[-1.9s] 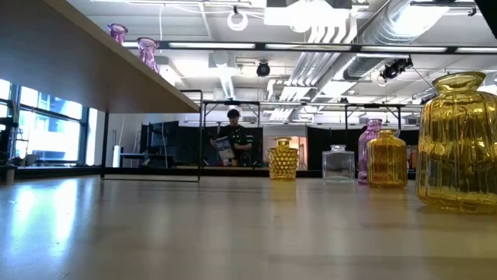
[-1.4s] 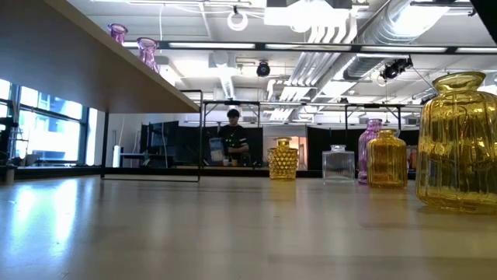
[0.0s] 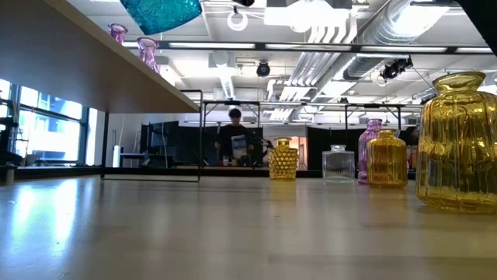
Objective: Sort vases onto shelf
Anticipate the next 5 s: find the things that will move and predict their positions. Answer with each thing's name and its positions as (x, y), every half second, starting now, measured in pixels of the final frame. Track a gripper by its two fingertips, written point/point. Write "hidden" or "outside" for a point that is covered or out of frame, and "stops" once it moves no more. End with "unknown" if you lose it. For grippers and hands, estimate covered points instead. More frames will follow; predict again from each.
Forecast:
teal embossed glass vase: (163, 4) (157, 2) (151, 1) (142, 1) (129, 3) (121, 7) (123, 9) (125, 11) (128, 19) stops
robot's left gripper: outside outside outside outside outside outside outside outside outside outside (83, 17)/(76, 4)

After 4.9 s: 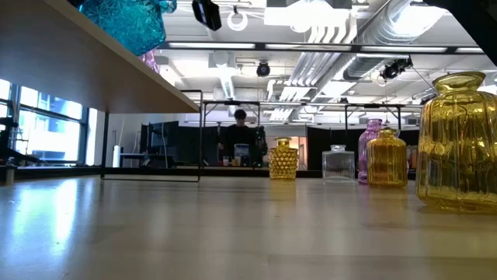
teal embossed glass vase: (125, 21) (129, 25) (134, 28) (138, 32) (153, 39) (153, 39) (153, 39) (153, 39) (147, 38) (132, 29) (115, 21)
robot's left gripper: (89, 14)/(83, 1) (87, 15)/(81, 3) (98, 31)/(94, 19) (102, 23)/(99, 11) (99, 18)/(95, 6) (94, 7)/outside outside outside stops
robot's right gripper: outside outside outside outside outside outside (204, 37)/(204, 37) (190, 63)/(190, 63) (171, 48)/(171, 48) (158, 31)/(158, 31) (145, 10)/(145, 10)

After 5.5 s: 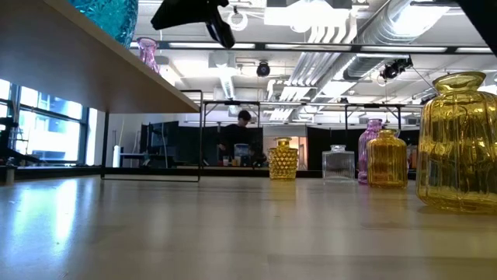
teal embossed glass vase: (99, 14) (99, 14) (99, 14) (99, 14) (93, 11) (85, 8) (80, 6) stops
robot's right gripper: (153, 25)/(153, 25) (148, 13)/(148, 13) (133, 12)/(133, 12) (118, 13)/(118, 13) (109, 1)/(109, 1) outside outside (98, 1)/(98, 1) (153, 46)/(153, 46) (177, 16)/(177, 16) outside

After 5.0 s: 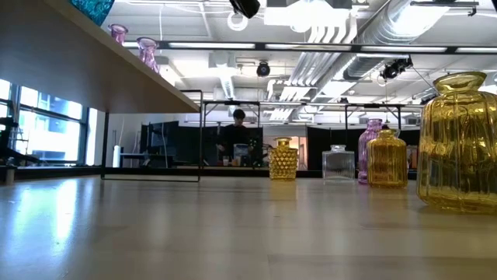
teal embossed glass vase: (77, 5) (72, 3) (56, 0) (56, 0) (56, 0) hidden hidden hidden hidden hidden hidden

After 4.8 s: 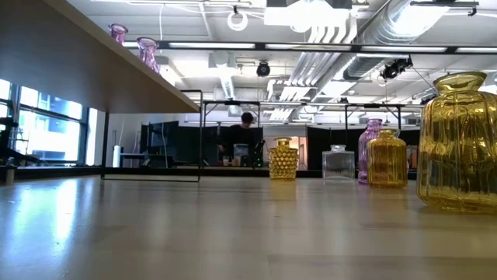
robot's right gripper: outside (252, 4)/(258, 13) (265, 64)/(273, 72) (274, 103)/(279, 112) (273, 103)/(279, 112) (274, 103)/(279, 112) (271, 103)/(280, 112) (264, 101)/(273, 110) (264, 101)/(273, 110) (263, 101)/(272, 110) (246, 93)/(255, 100)

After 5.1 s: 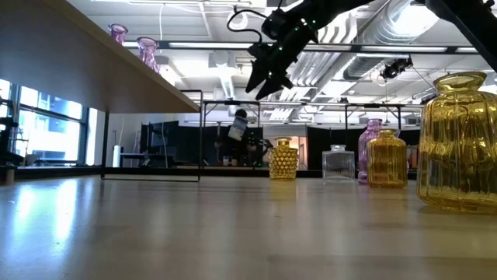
yellow hobnail glass vase: (283, 160) (283, 160) (284, 160) (286, 158) (286, 153) (277, 100) (218, 36) (171, 5) (134, 5) (132, 11) (134, 12)
robot's right gripper: (245, 92)/(254, 99) (283, 113)/(290, 118) (280, 141)/(287, 142) (285, 151)/(288, 151) (288, 146)/(288, 147) (274, 89)/(275, 89) (242, 31)/(243, 33) outside outside outside/(159, 0) outside/(160, 0)

